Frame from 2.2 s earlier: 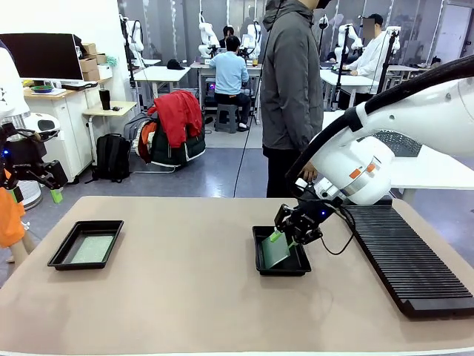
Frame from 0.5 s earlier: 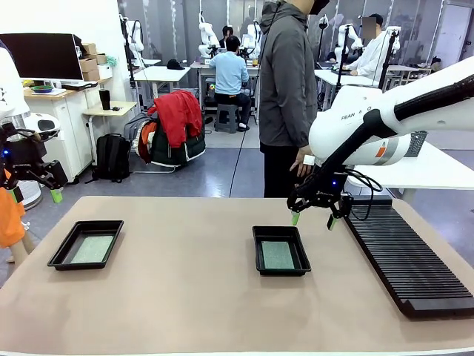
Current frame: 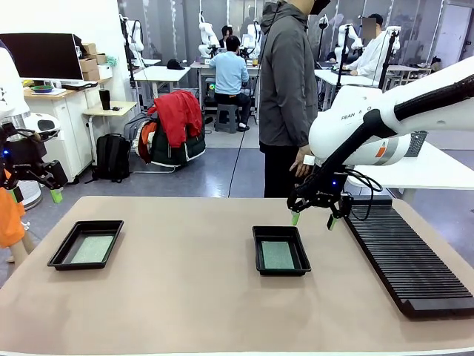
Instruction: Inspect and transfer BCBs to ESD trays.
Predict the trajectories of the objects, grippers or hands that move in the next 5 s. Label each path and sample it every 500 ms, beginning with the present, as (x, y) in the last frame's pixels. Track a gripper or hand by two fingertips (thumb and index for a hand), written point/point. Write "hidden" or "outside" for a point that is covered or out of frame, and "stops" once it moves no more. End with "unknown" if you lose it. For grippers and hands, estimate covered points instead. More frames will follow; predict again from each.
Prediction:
human hand: (312, 166)/(306, 176) (313, 165)/(307, 174) (314, 164)/(308, 175) (317, 161)/(308, 175) (319, 156)/(309, 176) (313, 164)/(309, 175) (313, 164)/(308, 174) (314, 162)/(308, 175) (315, 158)/(308, 176) (316, 156)/(307, 177) (313, 161)/(306, 176)
robot's left gripper: (57, 202)/(22, 201) (57, 202)/(22, 201) (60, 199)/(25, 199) (90, 189)/(56, 190) (141, 195)/(105, 199) (191, 201)/(154, 204) (230, 206)/(194, 208) (259, 225)/(224, 226) (273, 237)/(239, 238) (270, 245)/(239, 246) (269, 251)/(239, 251)
robot's right gripper: (327, 228)/(295, 223) (327, 228)/(295, 223) (328, 227)/(296, 221) (343, 218)/(313, 207) (366, 216)/(338, 203) (379, 219)/(354, 204) stops

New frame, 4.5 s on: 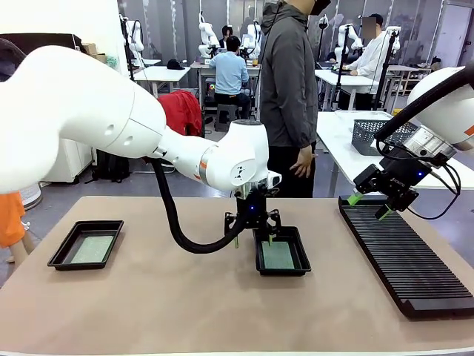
human hand: (316, 156)/(307, 177) (313, 161)/(306, 176) (311, 165)/(305, 176) (312, 165)/(305, 178) (315, 164)/(308, 179) (318, 159)/(309, 181) (318, 164)/(309, 185) (313, 174)/(308, 189) (314, 173)/(308, 187) (314, 169)/(309, 182) (314, 165)/(309, 178)
robot's left gripper: (270, 245)/(239, 246) (269, 251)/(239, 251) (269, 251)/(239, 252) (269, 251)/(239, 252) (268, 251)/(242, 252) (268, 250)/(246, 251) (265, 252)/(249, 253) (262, 252)/(252, 252) (259, 252)/(256, 252) stops

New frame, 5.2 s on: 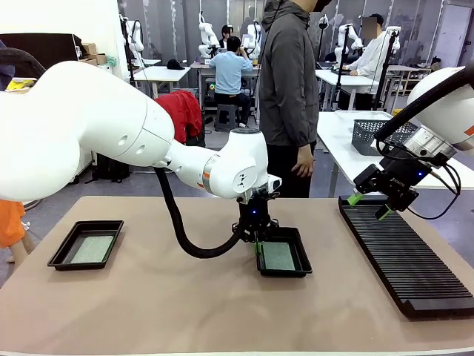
green circuit board: (278, 257) (276, 252) (271, 244) (255, 236) (228, 230) (203, 232) (183, 238) (172, 243) (162, 246) (160, 249) (158, 249)
black plastic tray: (282, 252) (278, 247) (272, 240) (256, 231) (228, 226) (201, 228) (181, 234) (169, 238) (159, 241) (157, 243) (155, 244)
robot's left gripper: (259, 251)/(258, 252) (258, 247)/(257, 247) (255, 240)/(254, 241) (238, 230)/(237, 230) (209, 223)/(208, 223) (182, 226)/(180, 226) (163, 235)/(162, 235) (148, 240)/(147, 240) (143, 241)/(142, 241) (141, 243)/(140, 244) (139, 244)/(138, 244)

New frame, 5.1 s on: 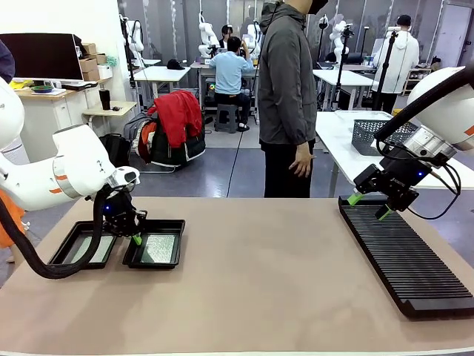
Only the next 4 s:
robot's left gripper: (139, 244)/(138, 244) (142, 243)/(130, 245) (143, 229)/(116, 232) (136, 221)/(103, 220) (132, 214)/(98, 214) stops

